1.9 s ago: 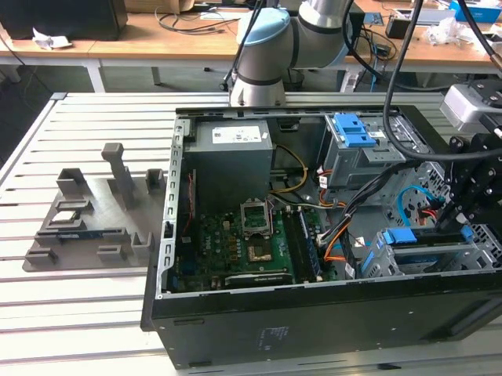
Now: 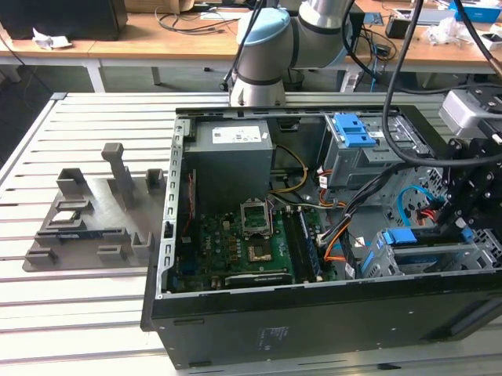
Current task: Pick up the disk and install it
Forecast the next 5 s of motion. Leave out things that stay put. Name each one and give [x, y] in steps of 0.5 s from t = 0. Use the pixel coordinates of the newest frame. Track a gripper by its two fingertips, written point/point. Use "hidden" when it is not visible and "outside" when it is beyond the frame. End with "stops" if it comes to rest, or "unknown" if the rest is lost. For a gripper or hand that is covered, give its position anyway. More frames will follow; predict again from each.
gripper: [443, 222]/[448, 231] [450, 213]/[453, 217] [461, 199]/[461, 199] [463, 196]/[463, 196] [463, 195]/[463, 196] [460, 191]/[466, 200] [455, 188]/[466, 204] [443, 191]/[453, 208] [434, 196]/[444, 213] [433, 197]/[444, 213] [437, 203]/[440, 207]

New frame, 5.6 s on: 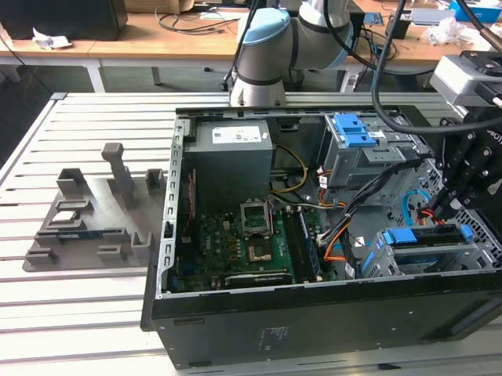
gripper: [440, 209]/[442, 213] [440, 214]/[443, 218] [437, 218]/[440, 222] stops

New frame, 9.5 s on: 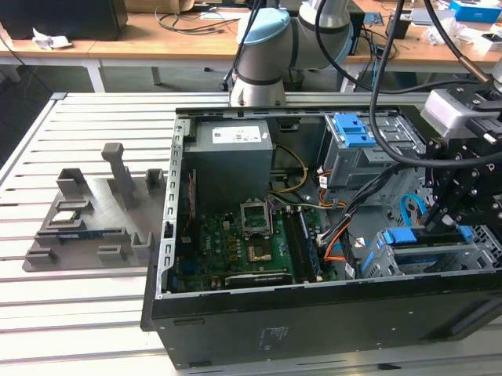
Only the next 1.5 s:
gripper: [432, 224]/[435, 227] [432, 224]/[434, 228] [433, 215]/[440, 224] [442, 203]/[442, 203]

